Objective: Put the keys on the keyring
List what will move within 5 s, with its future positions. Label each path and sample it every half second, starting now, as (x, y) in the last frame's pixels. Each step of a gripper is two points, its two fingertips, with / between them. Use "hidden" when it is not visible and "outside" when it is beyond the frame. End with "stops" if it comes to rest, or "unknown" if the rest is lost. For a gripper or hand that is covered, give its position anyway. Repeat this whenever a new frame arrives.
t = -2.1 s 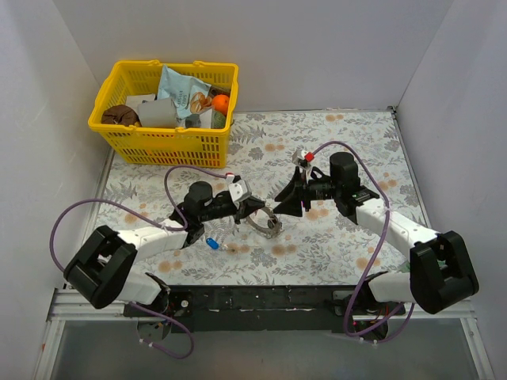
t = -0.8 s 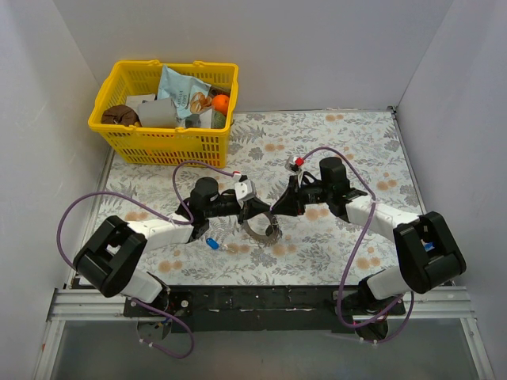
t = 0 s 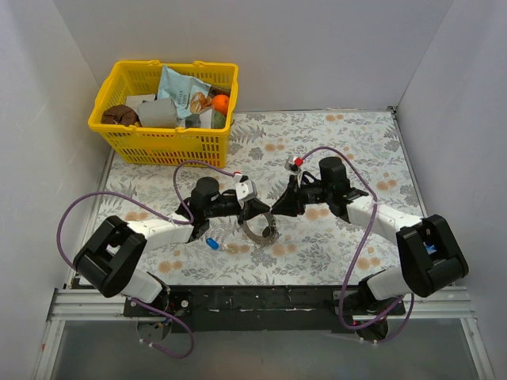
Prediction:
metal ring disc with keyrings and tagged keys: (259, 227) (257, 228) (257, 228) (257, 229) (257, 229) (258, 227) (265, 222) (271, 217) (270, 220) (267, 222) (266, 223)
robot's left gripper: (270, 208)/(270, 210) (269, 209)/(270, 211) (269, 209)/(270, 211) (269, 209)/(270, 211) (269, 210)/(269, 211) (264, 195)/(269, 212) (259, 193)/(266, 212) (259, 197)/(266, 216) (257, 201)/(262, 218) (257, 209)/(260, 222) (259, 214)/(261, 226)

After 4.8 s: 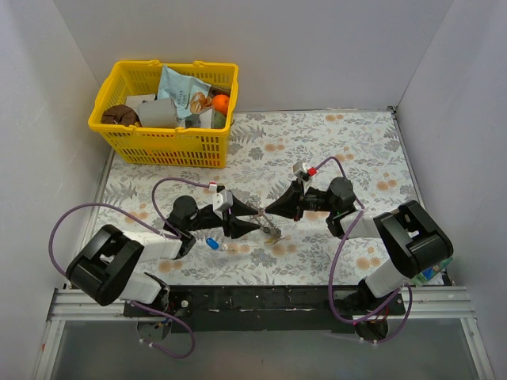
metal ring disc with keyrings and tagged keys: (266, 222) (265, 223) (266, 221) (265, 223) (266, 234) (267, 231) (267, 230) (267, 230) (266, 232) (264, 232) (262, 234)
robot's left gripper: (258, 213)/(261, 226) (260, 213)/(262, 226) (261, 210)/(263, 224) (262, 206)/(265, 219) (260, 199)/(264, 216) (268, 202)/(270, 217) (275, 203)/(276, 212) (280, 207)/(280, 213) (283, 211)/(283, 212) (282, 210)/(282, 211) (279, 214)/(280, 216)
robot's right gripper: (265, 209)/(265, 209) (265, 209)/(265, 209) (266, 209)/(266, 209) (266, 211)/(266, 211) (277, 214)/(277, 214) (285, 211)/(285, 211) (284, 210)/(284, 210) (284, 210)/(284, 210) (284, 211)/(284, 211) (282, 211)/(285, 204) (283, 212)/(287, 204)

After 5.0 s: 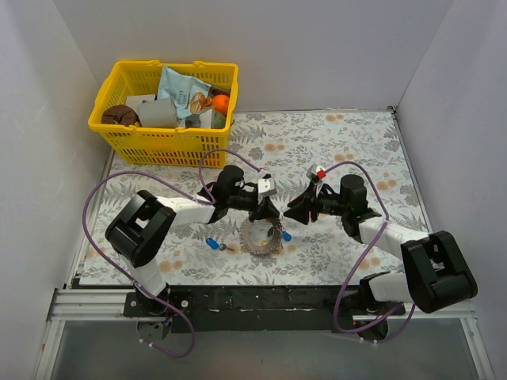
metal ring disc with keyrings and tagged keys: (261, 234) (261, 235) (261, 235) (262, 233) (265, 229) (272, 228) (274, 228) (276, 229) (277, 232) (274, 233) (273, 219)
robot's left gripper: (279, 215)/(280, 216) (280, 216)/(280, 217) (279, 215)/(279, 216) (278, 200)/(282, 219) (269, 204)/(270, 219) (273, 206)/(274, 215) (278, 206)/(278, 214) (278, 210)/(278, 216) (279, 214)/(278, 216) (276, 214)/(276, 216) (274, 206)/(274, 208)
robot's right gripper: (283, 213)/(287, 205) (279, 215)/(282, 208) (279, 215)/(279, 215) (279, 211)/(279, 211) (280, 213)/(280, 213) (279, 212)/(279, 212) (279, 213)/(279, 213) (279, 213)/(279, 213) (279, 215)/(280, 209) (280, 211)/(286, 189) (281, 209)/(288, 187)

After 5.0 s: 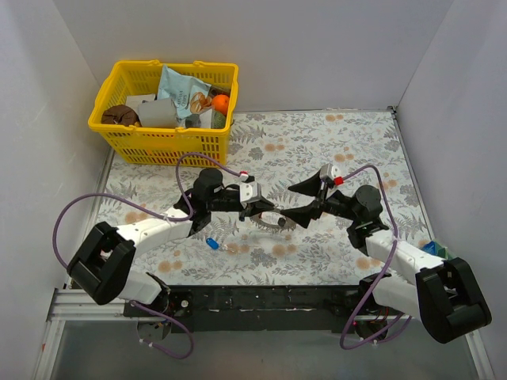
metal ring disc with keyrings and tagged keys: (273, 218) (274, 226) (271, 225) (266, 221) (266, 215) (273, 211) (283, 212) stops
robot's left gripper: (274, 206)/(274, 209) (275, 215)/(275, 217) (275, 228)/(275, 231) (269, 232)/(269, 234) (267, 232)/(267, 234) (273, 230)/(273, 232) (277, 221)/(279, 243) (253, 192)/(271, 215) (239, 187)/(263, 192) (235, 202)/(257, 204) (237, 206)/(257, 208)
robot's right gripper: (281, 210)/(288, 188) (279, 212)/(282, 195) (282, 211)/(287, 194) (283, 213)/(288, 197) (282, 216)/(289, 202) (280, 210)/(292, 206) (284, 216)/(299, 214) (286, 212)/(301, 208) (278, 213)/(293, 206) (271, 213)/(284, 208) (267, 224)/(278, 220)

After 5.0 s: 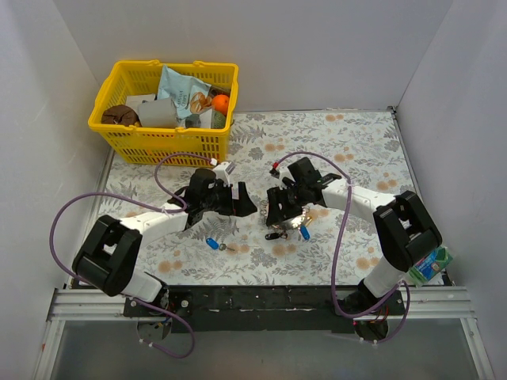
metal ring disc with keyrings and tagged keys: (284, 211) (284, 211) (284, 211) (284, 211) (284, 211) (283, 210) (278, 201) (277, 204) stops
robot's left gripper: (238, 206)/(257, 209) (244, 215)/(263, 219) (248, 210)/(267, 216) (250, 208)/(269, 214) (258, 197)/(276, 200) (262, 201)/(275, 204) (258, 211)/(270, 215) (262, 219)/(276, 225) (255, 220)/(276, 227) (247, 203)/(269, 204) (251, 200)/(272, 201)
robot's right gripper: (267, 224)/(278, 220) (275, 218)/(286, 215) (281, 222)/(289, 221) (275, 225)/(282, 224) (300, 215)/(307, 216) (295, 224)/(301, 226) (291, 210)/(298, 211) (289, 201)/(300, 202) (293, 197)/(310, 196) (278, 220)/(290, 219) (279, 223)/(286, 223)

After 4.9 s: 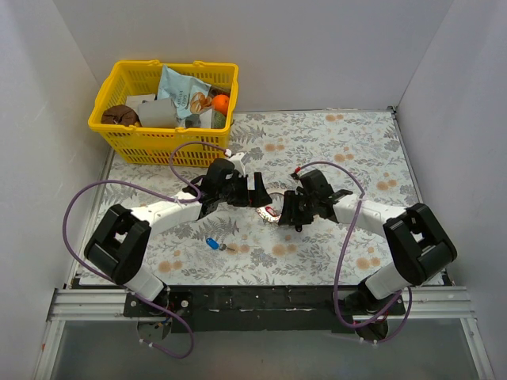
metal ring disc with keyrings and tagged keys: (274, 204) (275, 204) (275, 204) (274, 201) (273, 196) (272, 204) (271, 214) (264, 213) (269, 219) (269, 213) (269, 212)
robot's left gripper: (250, 199)/(272, 200) (252, 201)/(273, 203) (253, 203)/(273, 205) (250, 200)/(271, 204) (249, 184)/(271, 192) (256, 174)/(272, 192) (263, 183)/(271, 201) (257, 187)/(263, 201) (258, 190)/(262, 202) (263, 194)/(265, 202) (264, 195)/(265, 199)
robot's right gripper: (279, 223)/(288, 223) (279, 222)/(285, 223) (281, 221)/(282, 221) (280, 215)/(280, 215) (272, 195)/(272, 195) (273, 185)/(273, 185) (266, 191)/(266, 191) (265, 195)/(265, 195) stops

